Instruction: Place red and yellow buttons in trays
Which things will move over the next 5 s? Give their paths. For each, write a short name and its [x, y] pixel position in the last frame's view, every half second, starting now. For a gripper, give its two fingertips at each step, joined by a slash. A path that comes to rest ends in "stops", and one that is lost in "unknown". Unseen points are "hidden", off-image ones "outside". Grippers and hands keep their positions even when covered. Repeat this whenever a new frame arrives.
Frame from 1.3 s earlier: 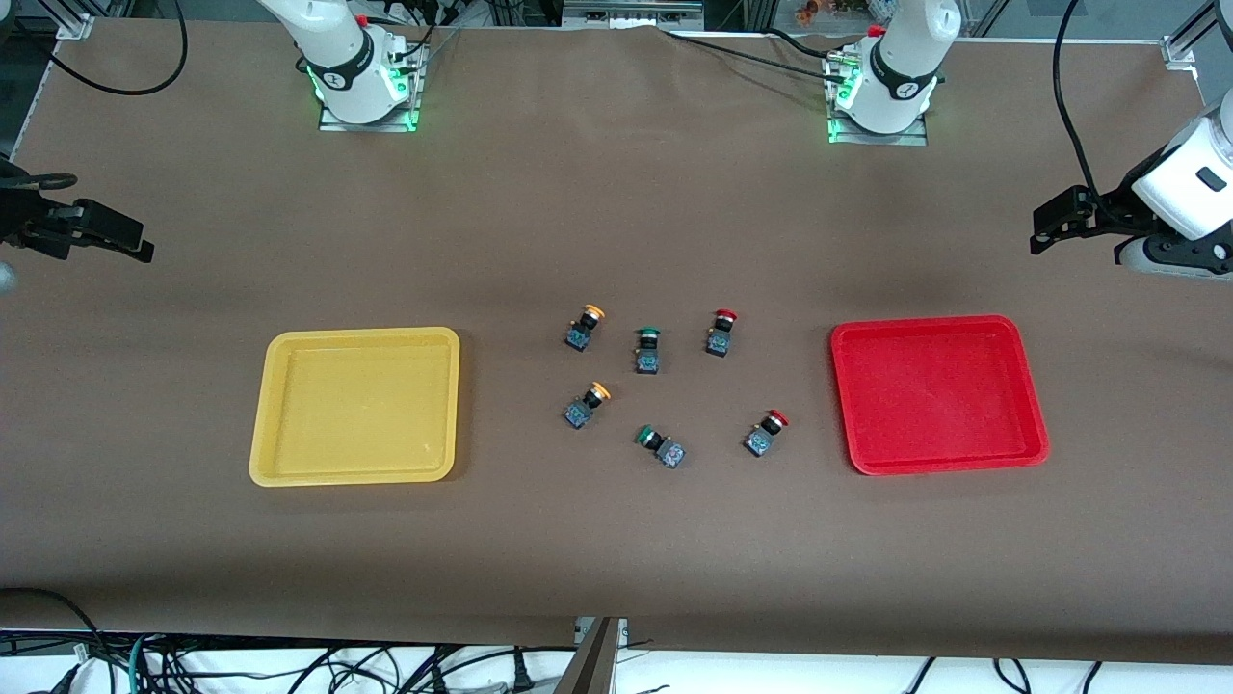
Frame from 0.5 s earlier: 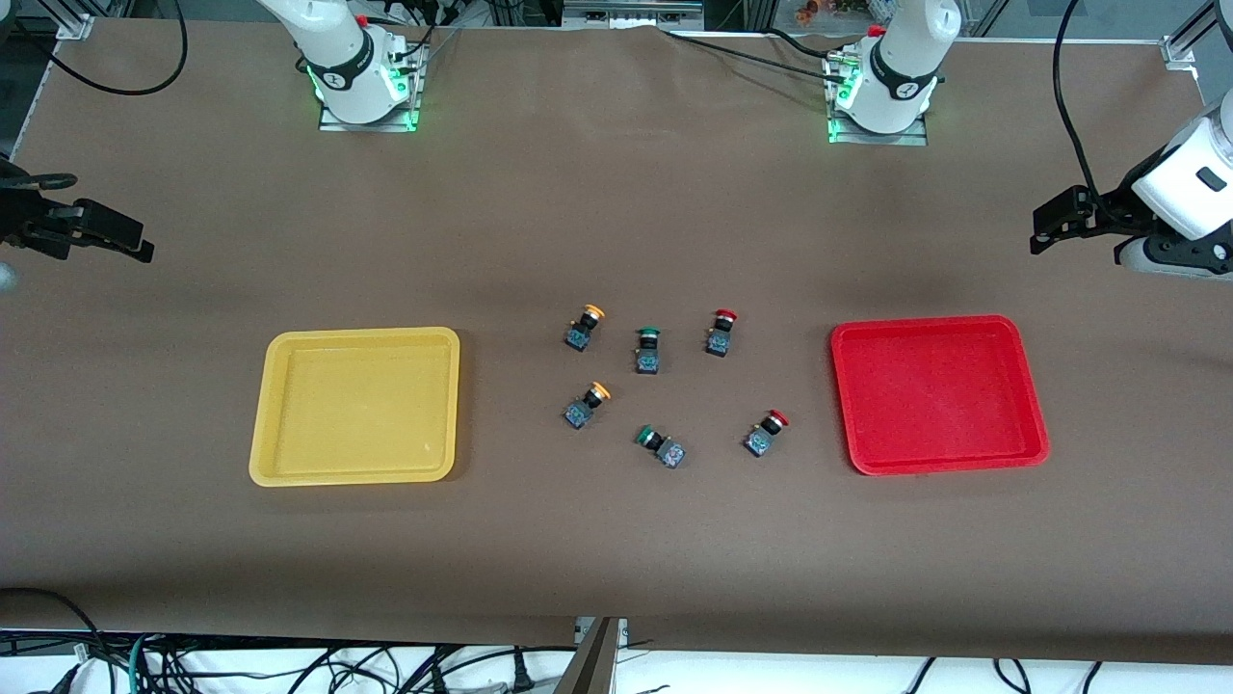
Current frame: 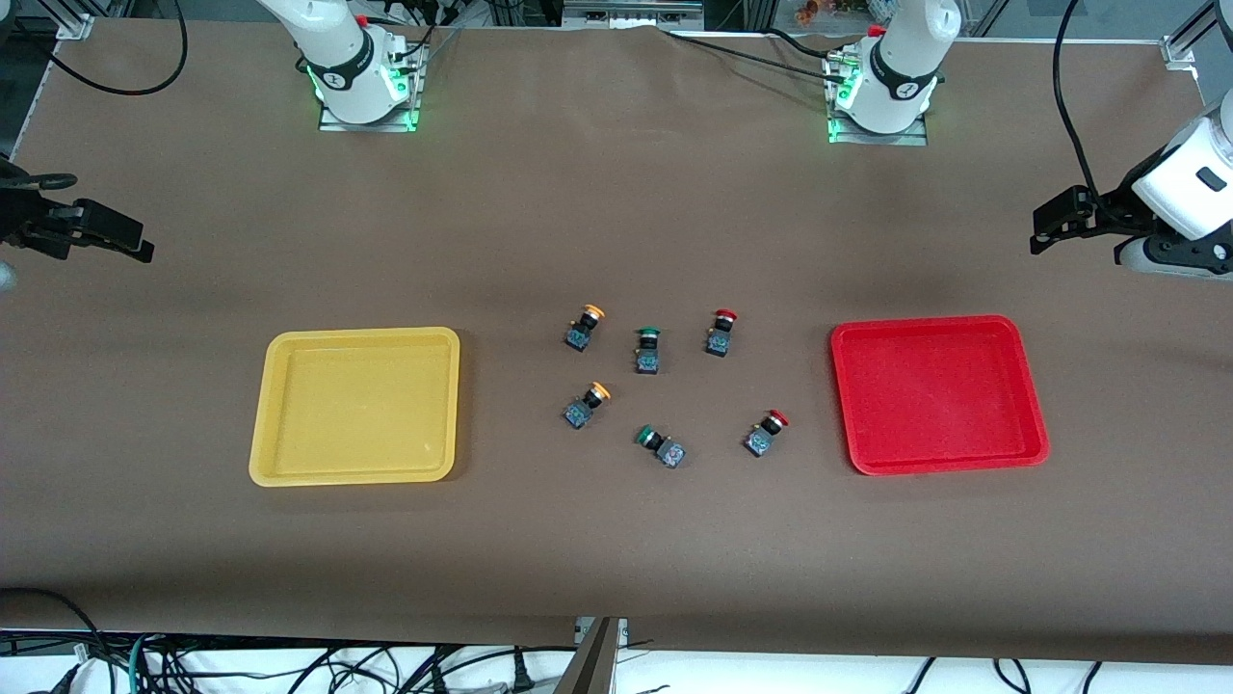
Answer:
yellow push button: [584, 326] [584, 326] [584, 326] [584, 326] [584, 326] [584, 326] [584, 326] [584, 326] hidden hidden [354, 378]
robot's left gripper: [1034, 247]/[1111, 256] [1034, 247]/[1111, 255] [1034, 245]/[1110, 254] [1036, 245]/[1112, 253] [1034, 242]/[1110, 251] [946, 276]/[1012, 290] [858, 346]/[917, 365] [791, 396]/[841, 426] [749, 423]/[793, 453] [733, 418]/[774, 448] [749, 432]/[767, 446]
robot's right gripper: [70, 252]/[147, 255] [75, 255]/[151, 258] [134, 285]/[205, 285] [238, 330]/[304, 331] [394, 355]/[452, 369] [502, 349]/[552, 370] [539, 336]/[586, 356] [550, 330]/[594, 350] [567, 337]/[587, 346] [507, 357]/[528, 364] [345, 392]/[368, 397]

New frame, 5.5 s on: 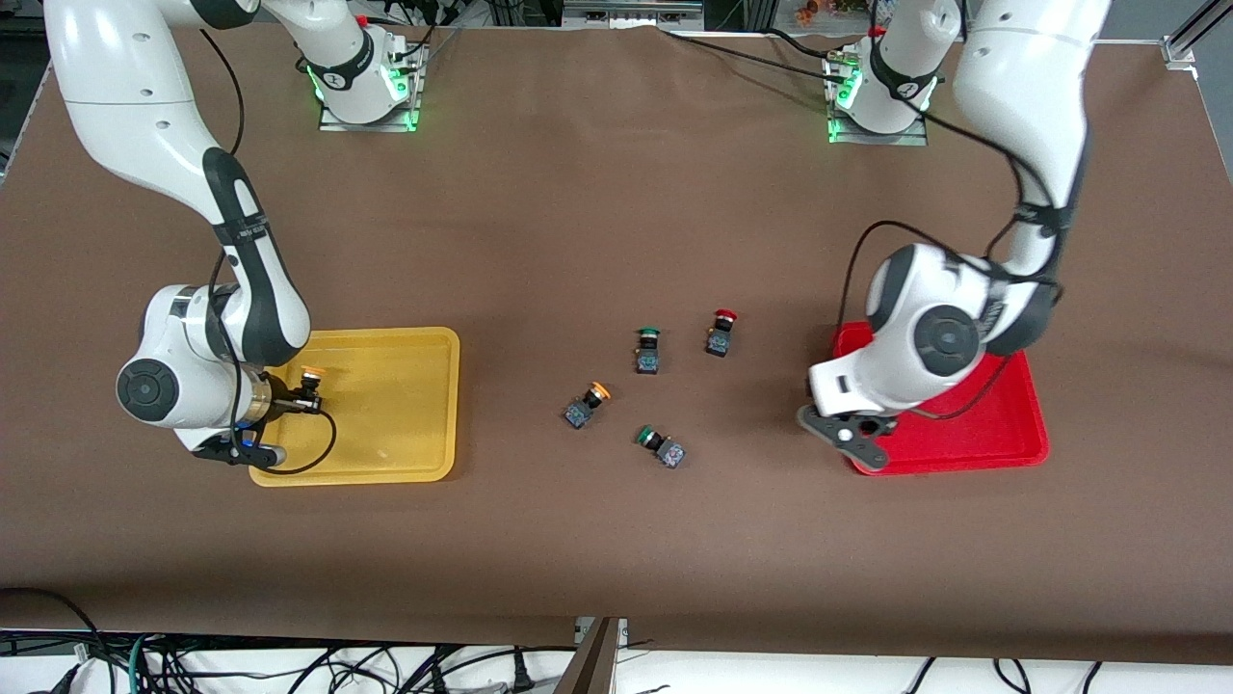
yellow push button: [588, 403] [588, 403] [588, 403] [588, 403] [588, 403] [575, 404] [459, 398] [417, 394] [391, 391] stops
robot's left gripper: [821, 406]/[841, 420] [886, 402]/[905, 417] [869, 392]/[904, 419] [801, 365]/[851, 386] [711, 336]/[760, 341] [702, 331]/[750, 336] [707, 337]/[734, 340] [730, 342]/[752, 344] [853, 362]/[877, 369] [940, 389]/[962, 400] [944, 405]/[965, 420]
robot's right gripper: [294, 401]/[315, 404] [301, 408]/[350, 413] [421, 388]/[470, 407] [526, 394]/[567, 420] [556, 408]/[594, 431] [560, 416]/[579, 427] [440, 412]/[464, 419] [370, 404]/[393, 406] [361, 407]/[401, 410] [257, 380]/[319, 382] [159, 317]/[231, 316]

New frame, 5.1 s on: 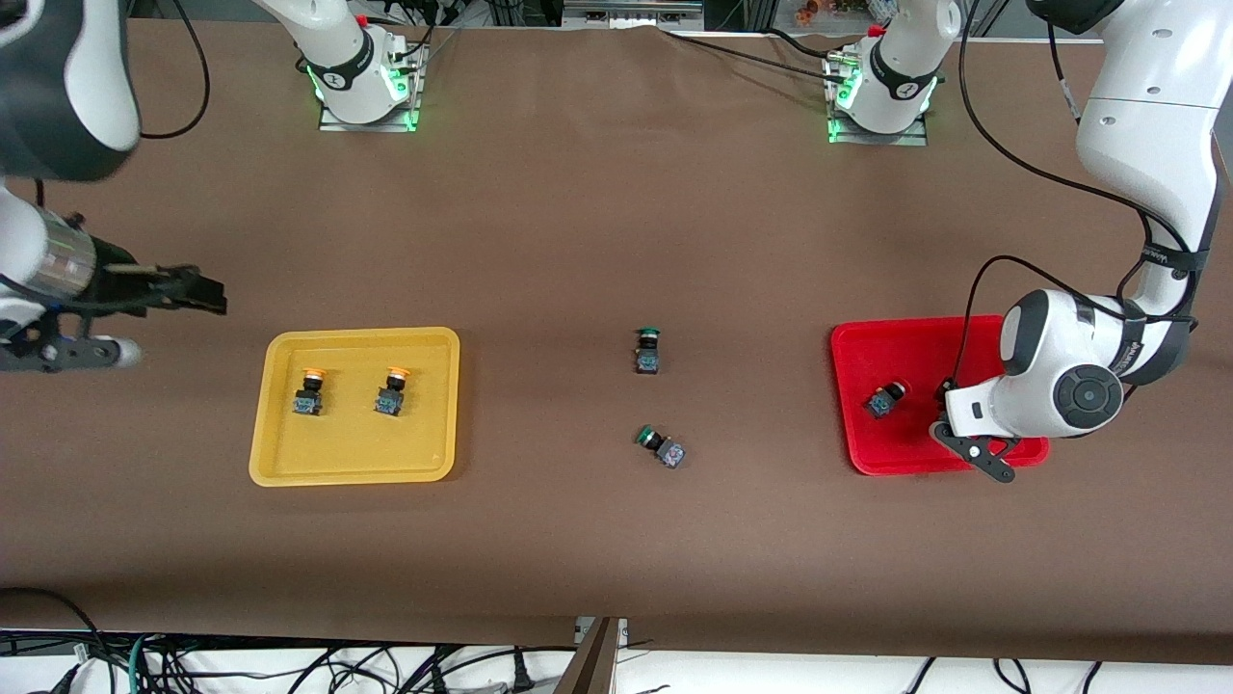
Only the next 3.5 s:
robot's left gripper: [942, 405]/[967, 422] [943, 400]/[995, 433] [955, 344]/[1023, 372] [997, 292]/[1078, 310] [1001, 267]/[1081, 275] stops
robot's right gripper: [146, 309]/[219, 307] [76, 247]/[157, 246] [68, 211]/[148, 211] [79, 209]/[158, 208] stops

